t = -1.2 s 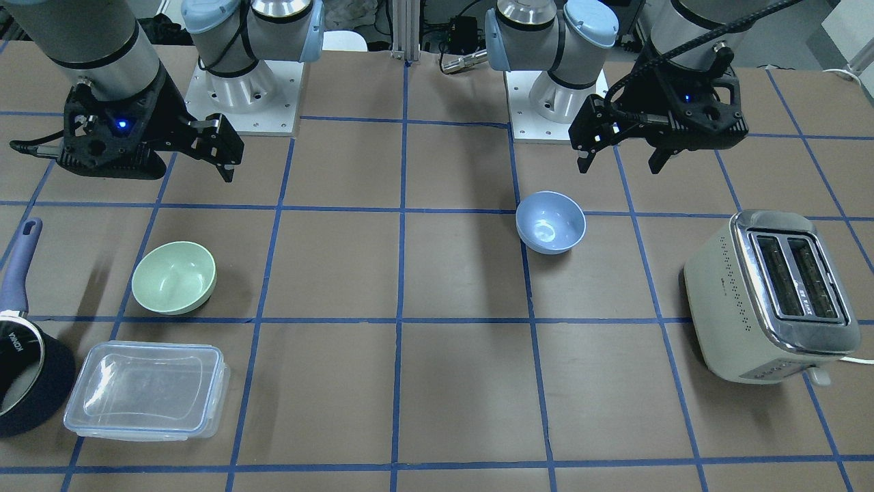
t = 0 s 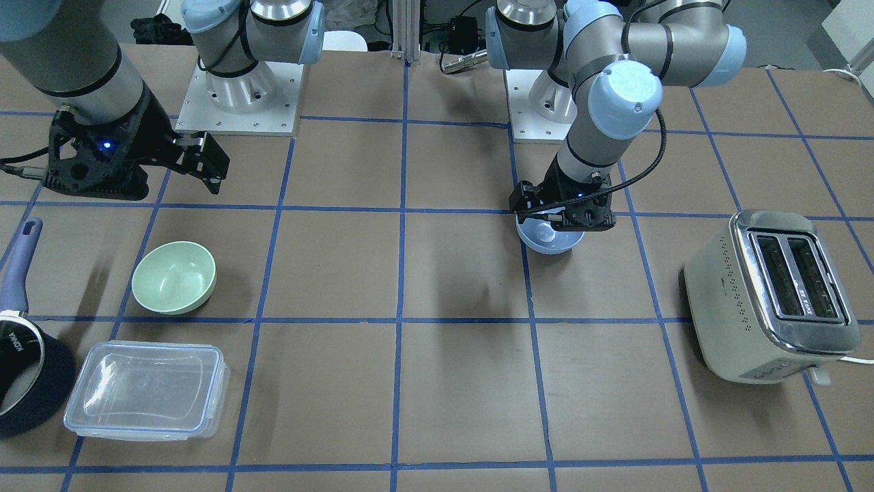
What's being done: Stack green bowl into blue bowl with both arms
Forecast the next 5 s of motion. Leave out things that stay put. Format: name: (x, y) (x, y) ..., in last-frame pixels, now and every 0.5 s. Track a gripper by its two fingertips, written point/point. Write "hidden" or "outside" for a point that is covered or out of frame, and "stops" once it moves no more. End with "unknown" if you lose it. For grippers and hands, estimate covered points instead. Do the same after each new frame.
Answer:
blue bowl: (550, 223) (552, 224) (552, 228) (546, 239) (527, 257) (465, 303) (429, 328) (423, 331) (416, 334) stops
green bowl: (173, 277) (173, 277) (173, 277) (173, 277) (173, 278) (172, 278) (192, 281) (237, 286) (282, 290) (332, 298) (387, 307)
robot's left gripper: (569, 219)/(521, 219) (544, 224)/(499, 224) (532, 227)/(504, 227) (517, 235)/(515, 235) (494, 256)/(491, 256) (417, 313)/(415, 313) (388, 335)/(385, 335) (411, 328)/(373, 330) (557, 292)/(492, 287) (646, 207)/(575, 201) (651, 201)/(582, 197)
robot's right gripper: (213, 190)/(146, 185) (116, 241)/(51, 239) (138, 281)/(81, 283) (167, 283)/(115, 289) (175, 282)/(134, 287) (153, 285)/(149, 285) (121, 284)/(118, 284) (119, 284)/(116, 284) (199, 297)/(196, 298) (331, 300)/(328, 300) (373, 309)/(371, 310)

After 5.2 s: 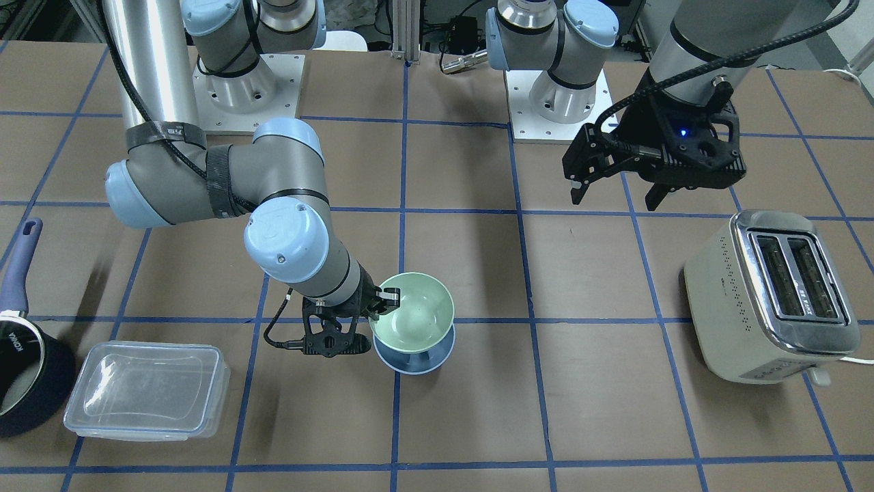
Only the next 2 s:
green bowl: (412, 312) (413, 322) (414, 332) stops
robot's right gripper: (375, 313)/(373, 313) (378, 319)/(373, 319) (387, 335)/(348, 336) (300, 283)/(241, 277) (244, 198)/(179, 191)

